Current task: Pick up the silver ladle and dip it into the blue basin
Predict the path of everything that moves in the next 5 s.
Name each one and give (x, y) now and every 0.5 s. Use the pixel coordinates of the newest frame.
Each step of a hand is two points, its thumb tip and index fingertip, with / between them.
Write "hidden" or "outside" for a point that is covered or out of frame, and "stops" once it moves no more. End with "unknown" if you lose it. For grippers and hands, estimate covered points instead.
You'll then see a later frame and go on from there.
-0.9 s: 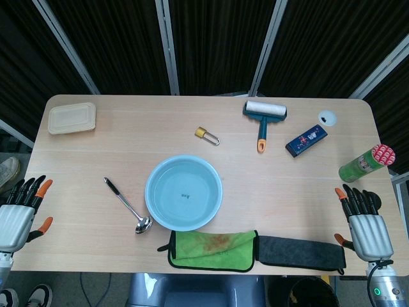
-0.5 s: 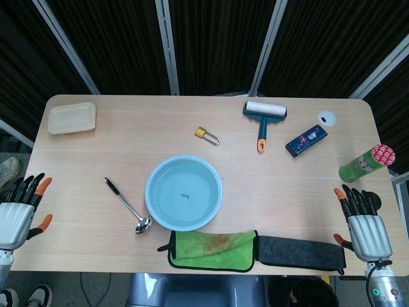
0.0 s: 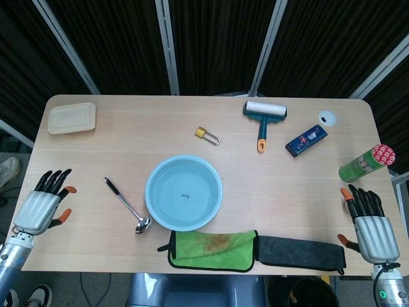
silver ladle with black handle: (129, 207) (129, 207) (129, 207) (129, 207) (129, 207) (129, 207) (128, 208) (127, 212) (115, 215) (111, 221) (120, 231)
left robot hand: (70, 210)/(75, 191) (93, 203)/(97, 189) (106, 207)/(109, 197) (109, 207)/(114, 198) (115, 206)/(119, 198) (121, 206)/(124, 199) (122, 205)/(123, 200) (120, 208)/(122, 203) (107, 213)/(109, 207) (103, 220)/(105, 214) (111, 228)/(114, 223)
right robot hand: (339, 235)/(341, 189) (340, 234)/(344, 187) (346, 235)/(353, 187) (346, 236)/(353, 188) (346, 236)/(353, 188) (347, 236)/(354, 188) (350, 235)/(358, 187) (348, 236)/(357, 187) (345, 239)/(351, 191) (345, 241)/(353, 193) (348, 244)/(358, 195)

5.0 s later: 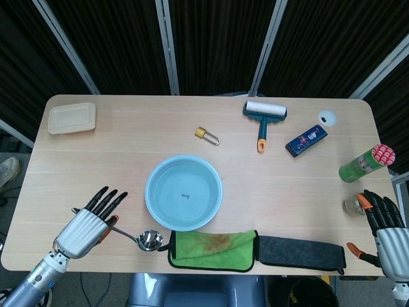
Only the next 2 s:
silver ladle with black handle: (120, 231) (130, 217) (139, 201) (148, 193) (150, 191)
left robot hand: (111, 228)/(114, 223) (122, 215)/(126, 209) (133, 198)/(137, 193) (142, 189)/(146, 183) (144, 186)/(149, 180)
right robot hand: (348, 244)/(358, 195) (352, 244)/(364, 195) (352, 242)/(364, 193) (352, 240)/(364, 191) (362, 236)/(381, 187)

